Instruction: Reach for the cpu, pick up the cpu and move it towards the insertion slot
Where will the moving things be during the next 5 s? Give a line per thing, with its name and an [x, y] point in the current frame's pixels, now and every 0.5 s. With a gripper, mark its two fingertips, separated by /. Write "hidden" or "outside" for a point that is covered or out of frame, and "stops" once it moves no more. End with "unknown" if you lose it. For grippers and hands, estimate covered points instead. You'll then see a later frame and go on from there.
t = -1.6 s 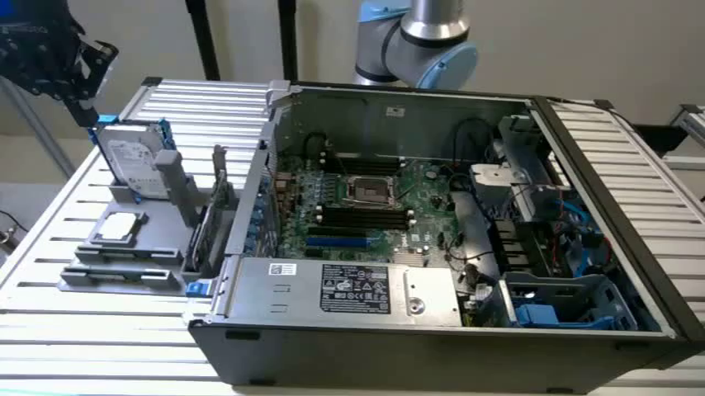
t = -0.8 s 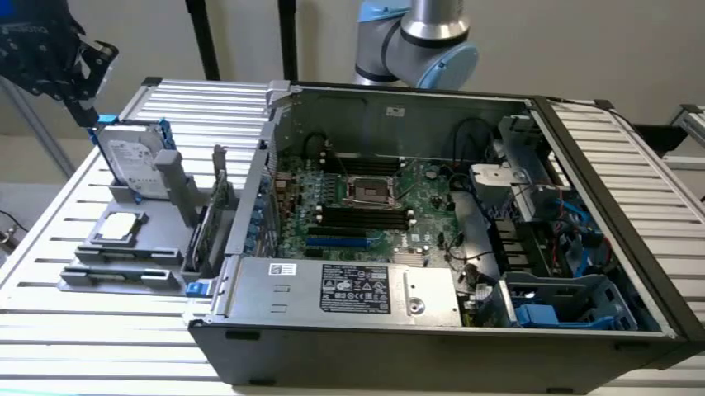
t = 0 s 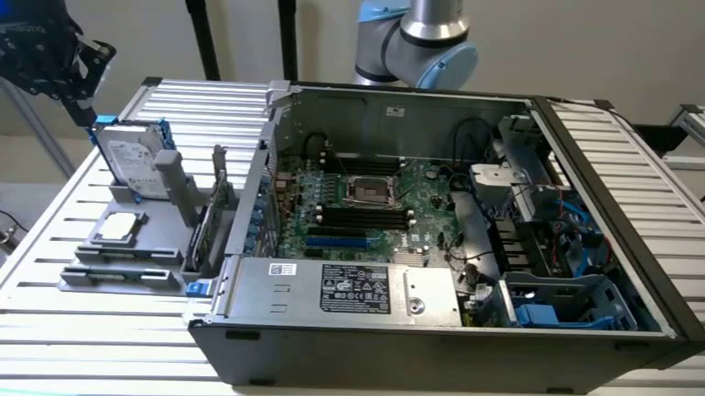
black two-finger gripper: [83, 124]/[90, 122] [75, 124]/[83, 121] [68, 123]/[75, 121] [60, 122]/[68, 120] [53, 122]/[69, 121] [46, 123]/[76, 123] [39, 125]/[85, 125] [38, 130]/[91, 130] [40, 137]/[92, 138] [44, 146]/[94, 147] [49, 153]/[98, 155]

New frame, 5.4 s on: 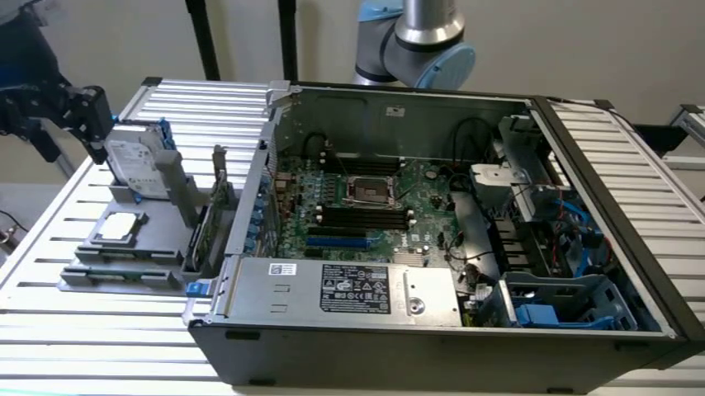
black two-finger gripper: [53, 160]/[101, 162] [57, 165]/[104, 167] [60, 170]/[107, 173] [64, 176]/[110, 178] [67, 181]/[113, 183] [70, 185]/[116, 188] [73, 190]/[118, 192] [76, 194]/[120, 197] [78, 198]/[122, 201] [81, 202]/[124, 205] [83, 206]/[126, 209]

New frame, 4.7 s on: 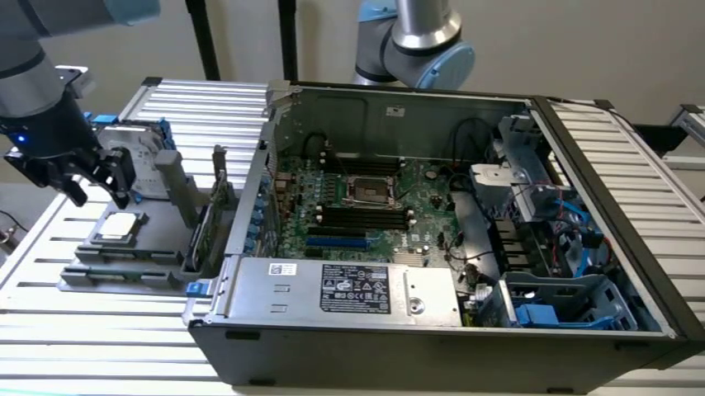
black two-finger gripper: [81, 204]/[125, 207] [84, 208]/[127, 211] [87, 212]/[129, 215] [90, 216]/[131, 218] [92, 219]/[133, 221] [94, 222]/[134, 224] [96, 224]/[136, 227] stops

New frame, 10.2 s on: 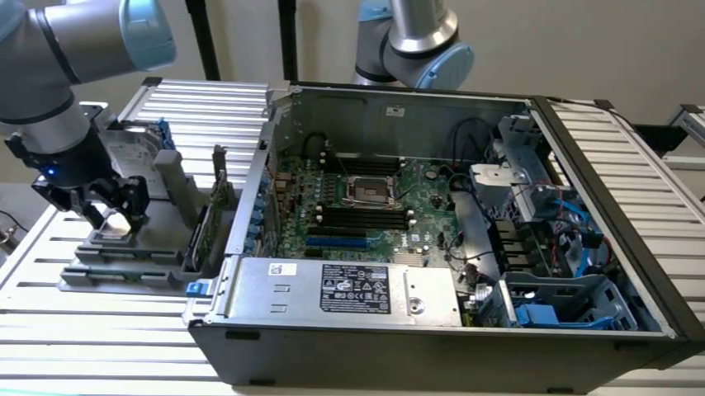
square silver CPU: [117, 225] [117, 225] [116, 224] [113, 219] [110, 215] [107, 211] [102, 203] [96, 193] [96, 182] [100, 170] [110, 157]
black two-finger gripper: [99, 228]/[138, 230] [100, 228]/[136, 231] [99, 226]/[134, 229] [97, 222]/[132, 224] [95, 217]/[129, 220] [93, 213]/[126, 215] [88, 206]/[121, 208] [83, 196]/[118, 198] [83, 185]/[118, 187] [85, 173]/[122, 176] [95, 160]/[133, 163]

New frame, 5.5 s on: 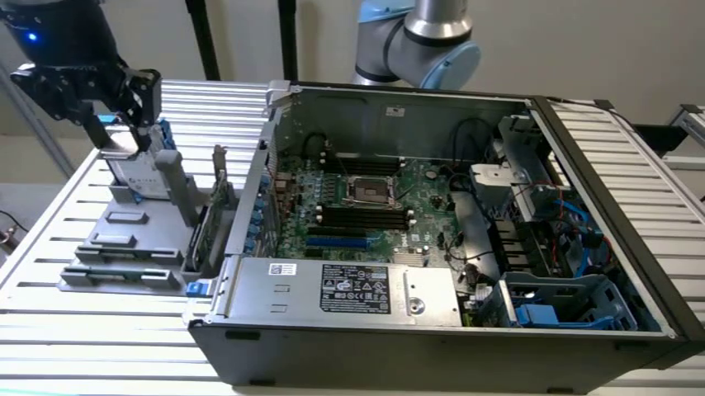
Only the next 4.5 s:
square silver CPU: [120, 144] [136, 138] [152, 131] [169, 124] [188, 123] [208, 121] [228, 120] [248, 120] [268, 120] [288, 121]
black two-finger gripper: [104, 146]/[144, 150] [119, 139]/[160, 143] [134, 132]/[177, 136] [150, 124]/[193, 129] [169, 123]/[213, 127] [188, 122]/[232, 125] [208, 122]/[251, 125] [228, 122]/[271, 126] [247, 123]/[291, 126] [266, 124]/[311, 127]

